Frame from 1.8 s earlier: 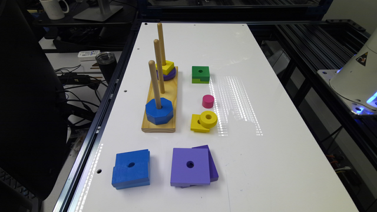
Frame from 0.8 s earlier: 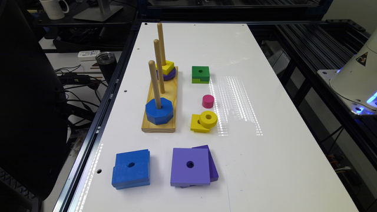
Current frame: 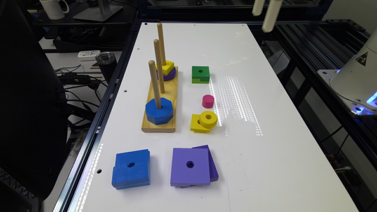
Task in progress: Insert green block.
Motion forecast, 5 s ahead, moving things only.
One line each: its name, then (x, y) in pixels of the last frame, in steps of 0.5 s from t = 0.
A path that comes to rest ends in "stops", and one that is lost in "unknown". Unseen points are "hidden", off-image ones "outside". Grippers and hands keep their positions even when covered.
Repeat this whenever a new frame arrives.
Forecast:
gripper: (255, 20) (224, 42) (204, 55) (199, 58) (200, 58) (200, 59) (199, 67) (198, 71) (196, 76) stops

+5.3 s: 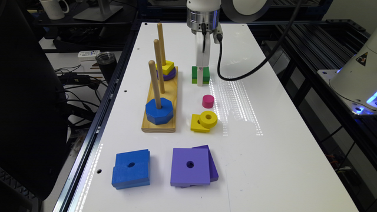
green block: (200, 75) (200, 75) (200, 75) (200, 75) (200, 71) (200, 63) (202, 48) (204, 33) (206, 17) (207, 6) (207, 4)
gripper: (196, 76) (196, 76) (196, 76) (196, 76) (195, 74) (195, 63) (197, 48) (200, 32) (202, 17) (201, 9) (201, 8)

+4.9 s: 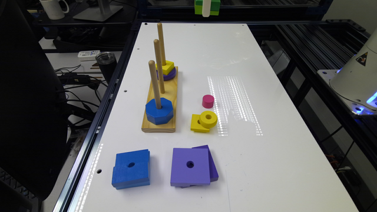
green block: (207, 4) (207, 4) (208, 5) (207, 6) (203, 12) (194, 20) (182, 31) (171, 40) (163, 47) (161, 49) (161, 49)
gripper: (201, 8) (201, 8) (202, 8) (201, 9) (198, 15) (188, 24) (176, 34) (166, 43) (158, 50) stops

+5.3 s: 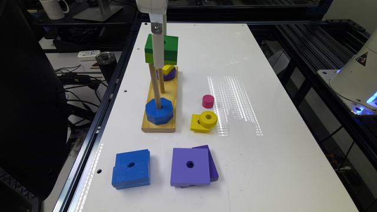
green block: (161, 49) (161, 49) (161, 49) (161, 49) (160, 50) (158, 50) (157, 50) (156, 52) stops

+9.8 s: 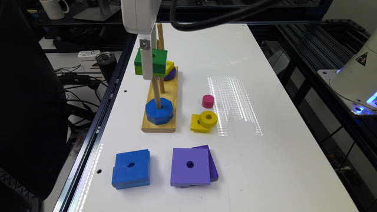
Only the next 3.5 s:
green block: (151, 62) (151, 64) (151, 64) (151, 65) (151, 65) (152, 74) (155, 90) (158, 103)
gripper: (147, 63) (147, 65) (147, 65) (147, 67) (147, 67) (148, 76) stops

